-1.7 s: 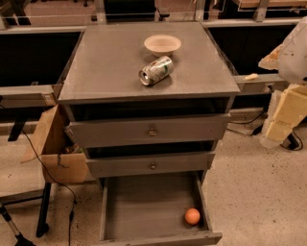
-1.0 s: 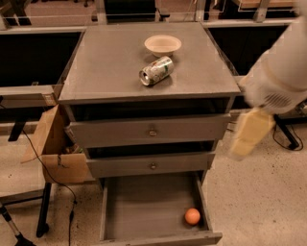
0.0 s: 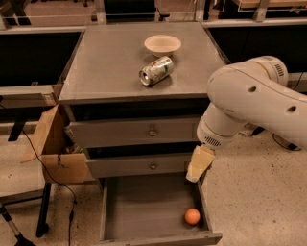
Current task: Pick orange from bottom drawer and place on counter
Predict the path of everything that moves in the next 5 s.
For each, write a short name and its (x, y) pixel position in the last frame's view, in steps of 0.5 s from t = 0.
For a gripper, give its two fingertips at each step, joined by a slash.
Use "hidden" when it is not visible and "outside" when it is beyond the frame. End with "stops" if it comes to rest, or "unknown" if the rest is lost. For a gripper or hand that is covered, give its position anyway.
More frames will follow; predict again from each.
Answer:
white gripper with yellow fingers: (203, 118)/(191, 180) (209, 120)/(196, 181) (213, 130)/(202, 188) (216, 144)/(208, 197) (219, 158)/(214, 207) (213, 157)/(212, 206) (203, 161)/(207, 207) (195, 169)/(204, 211) (193, 175)/(204, 215) (190, 178)/(203, 217) (195, 181)/(204, 220)

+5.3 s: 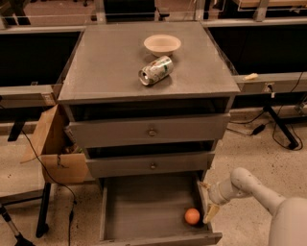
white gripper with yellow fingers: (200, 183)/(205, 222) (201, 188)/(203, 223) (196, 192)/(199, 221) (192, 195)/(196, 222) (189, 198)/(193, 225) (188, 197)/(192, 230) (188, 197)/(192, 231) (188, 201)/(192, 229) (189, 203)/(191, 221) (189, 206)/(190, 213) (189, 195)/(192, 224)

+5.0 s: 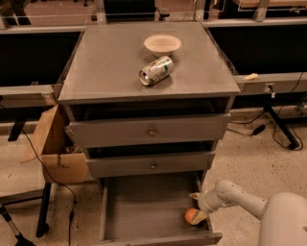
orange: (192, 216) (192, 216) (192, 216) (192, 216) (192, 216) (191, 210) (192, 210) (197, 204) (202, 194) (208, 181) (213, 168)
white gripper with yellow fingers: (189, 195)/(192, 224) (189, 190)/(193, 227) (190, 189)/(193, 229) (190, 190)/(194, 229) (188, 196)/(190, 226) (187, 201)/(188, 221) (188, 201)/(189, 221) (190, 195)/(195, 215) (194, 185)/(201, 206) (199, 172)/(209, 194) (202, 158)/(214, 182)

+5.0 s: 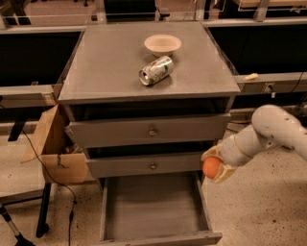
orange: (213, 168) (215, 154) (218, 134) (222, 113) (226, 91) (231, 72) (224, 60) (213, 60) (205, 65) (197, 69) (194, 70)
white gripper with yellow fingers: (202, 158)/(214, 182) (203, 144)/(217, 169) (206, 124)/(219, 150) (211, 102)/(221, 128) (215, 79)/(223, 106) (219, 60)/(226, 89) (213, 48)/(218, 77) (204, 48)/(208, 76) (197, 52)/(199, 80) (191, 57)/(189, 83) (189, 58)/(184, 83)

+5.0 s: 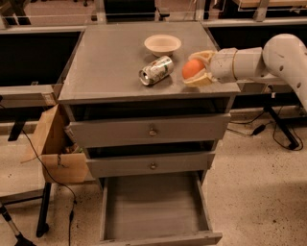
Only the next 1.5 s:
white gripper with yellow fingers: (189, 58)/(184, 83) (188, 56)/(182, 81) (189, 52)/(181, 80) (198, 44)/(185, 91)

